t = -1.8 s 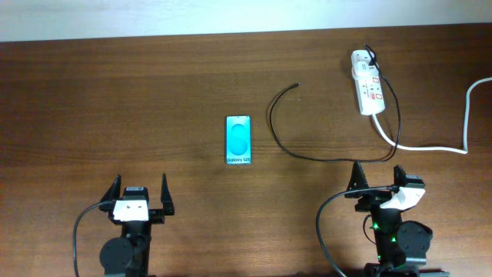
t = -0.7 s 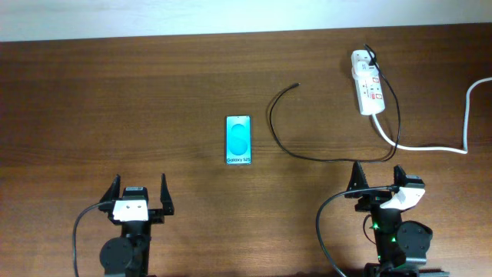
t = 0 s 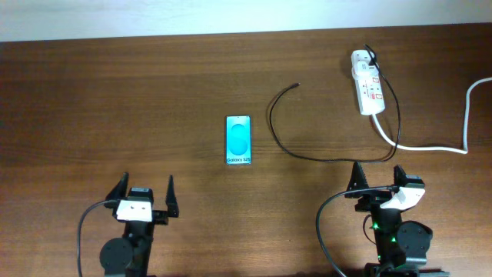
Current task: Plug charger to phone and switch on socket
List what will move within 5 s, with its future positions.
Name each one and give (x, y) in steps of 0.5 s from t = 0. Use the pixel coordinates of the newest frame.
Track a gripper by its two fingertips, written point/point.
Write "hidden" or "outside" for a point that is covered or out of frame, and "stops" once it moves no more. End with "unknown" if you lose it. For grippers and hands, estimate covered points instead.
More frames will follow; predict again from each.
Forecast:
robot's left gripper: (129, 174)/(171, 176) (128, 178)/(173, 187) (114, 135)/(165, 146) (151, 97)/(193, 108) (196, 110)/(232, 122) (202, 131)/(238, 130) (216, 135)/(249, 133) (218, 137)/(250, 136) (222, 135)/(255, 136) (221, 132)/(255, 134) (221, 139)/(254, 139)

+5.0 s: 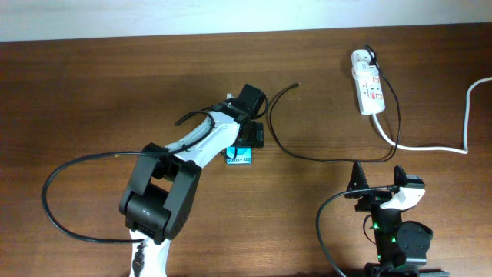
blue-screen Galaxy phone: (238, 140) (238, 140) (238, 140) (238, 140) (236, 139) (230, 141) (223, 147) (231, 159) (249, 168) (260, 170) (263, 169)
robot's left gripper: (221, 139)/(254, 139) (220, 141)/(253, 139) (223, 141)/(251, 140) (225, 142)/(249, 141) (223, 143)/(247, 143) (220, 136)/(245, 137) (205, 143)/(232, 145) (219, 164)/(246, 162) (243, 179)/(270, 170) (256, 180)/(282, 167) (257, 177)/(283, 165)

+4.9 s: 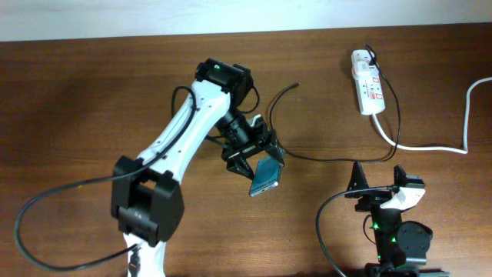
blue-screen Galaxy phone: (264, 169) (256, 167) (247, 165) (239, 161) (231, 142) (223, 124) (219, 114) (222, 108) (226, 90) (217, 81) (217, 80)
robot's left gripper: (257, 178)/(283, 166) (253, 176)/(280, 164) (231, 168)/(260, 165) (229, 163)/(258, 160) (204, 133)/(232, 126) (206, 120)/(233, 112) (208, 112)/(235, 103) (210, 108)/(236, 97) (217, 92)/(238, 72) (206, 86)/(223, 63) (207, 86)/(224, 63)
robot's right gripper: (357, 164)/(395, 167) (357, 164)/(395, 167) (357, 164)/(395, 167) (355, 164)/(392, 166) (302, 218)/(312, 197) (307, 211)/(315, 194) (321, 159)/(345, 161) (308, 127)/(329, 125) (252, 103)/(278, 106) (220, 96)/(241, 94) (218, 93)/(233, 90)

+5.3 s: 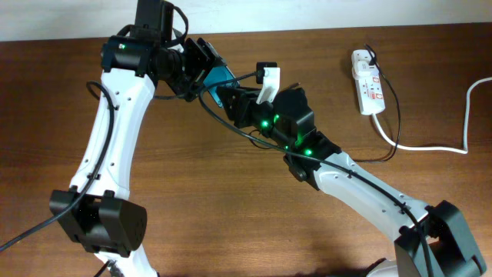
blue-screen Galaxy phone: (217, 80) (218, 80) (224, 80) (238, 82) (249, 85) (238, 96) (234, 81) (227, 86) (220, 91) (215, 94) (215, 93)
robot's left gripper: (207, 86)/(224, 63) (207, 85)/(224, 62) (207, 88)/(226, 59) (198, 88)/(221, 56) (183, 91)/(212, 68) (149, 113)/(180, 88) (190, 117)/(197, 85) (198, 110)/(199, 80) (206, 103)/(209, 81) (209, 103)/(212, 82) (208, 98)/(209, 86)
robot's right gripper: (220, 90)/(229, 89) (227, 88)/(227, 88) (229, 87)/(229, 87) (243, 89)/(243, 89) (262, 95)/(262, 95) (256, 102)/(256, 102) (244, 93)/(244, 93) (232, 94)/(232, 94) (232, 105)/(232, 105) stops

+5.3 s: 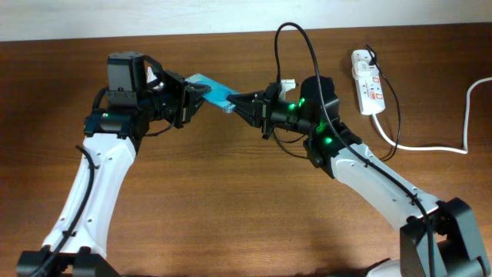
blue-screen Galaxy phone: (214, 93) (214, 93) (210, 94) (207, 91) (207, 93) (205, 99) stops
black charger cable: (346, 160) (346, 160) (346, 160) (346, 160) (346, 160) (346, 160) (346, 160) (360, 162) (375, 160) (381, 159) (381, 159)
robot's left gripper: (208, 93)/(208, 89) (206, 92)/(206, 90) (202, 88)/(202, 87) (201, 87)/(202, 86) (201, 90)/(202, 89) (200, 94)/(200, 93) stops
robot's right gripper: (230, 102)/(230, 102) (229, 101)/(229, 106) (228, 93)/(230, 113) (269, 96)/(286, 117) (292, 79)/(321, 92) (279, 85)/(303, 93) (285, 84)/(297, 89) (293, 87)/(293, 87) (306, 87)/(306, 87) (298, 86)/(321, 88) (293, 108)/(306, 110)

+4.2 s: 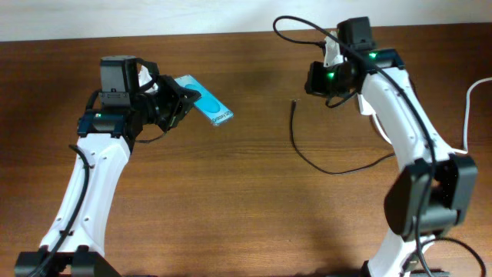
blue-screen Galaxy phone: (204, 100) (204, 100) (204, 100) (204, 105) (198, 96) (204, 78) (207, 82) (224, 80) (225, 81) stops
black charger cable: (381, 159) (381, 159) (381, 159) (381, 159) (384, 160) (381, 158) (367, 166) (352, 169) stops
robot's left gripper: (197, 96)/(198, 95) (197, 96)/(198, 95) (197, 96)/(198, 95) (198, 102)/(198, 101) (193, 93)/(194, 92) (200, 73)/(201, 72) (203, 77)/(203, 76) (221, 75)/(221, 74) (221, 75)/(221, 74) (222, 76)/(223, 76) (223, 78)/(224, 77)
robot's right gripper: (308, 87)/(308, 87) (294, 97)/(311, 98) (293, 109)/(305, 111) (293, 111)/(293, 111) (298, 122)/(298, 122) (297, 131)/(297, 131) (281, 165)/(281, 165) (254, 147)/(254, 147) (253, 141)/(253, 141) (252, 137)/(252, 137) (252, 137)/(252, 137)

